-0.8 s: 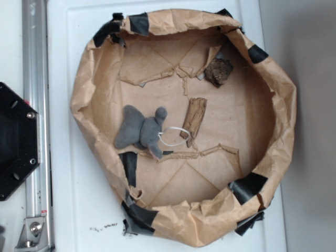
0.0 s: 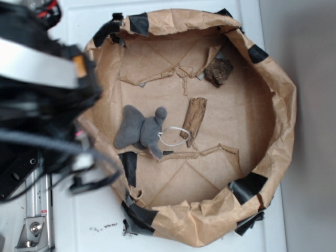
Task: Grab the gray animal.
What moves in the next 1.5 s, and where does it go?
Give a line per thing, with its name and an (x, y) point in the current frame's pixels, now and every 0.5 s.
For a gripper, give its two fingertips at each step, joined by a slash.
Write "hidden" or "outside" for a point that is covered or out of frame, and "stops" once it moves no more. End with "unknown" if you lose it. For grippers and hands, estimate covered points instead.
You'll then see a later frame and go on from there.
robot's right gripper: (69, 86)/(82, 158) (121, 74)/(134, 130) (131, 98)/(134, 148) (142, 118)/(142, 157)

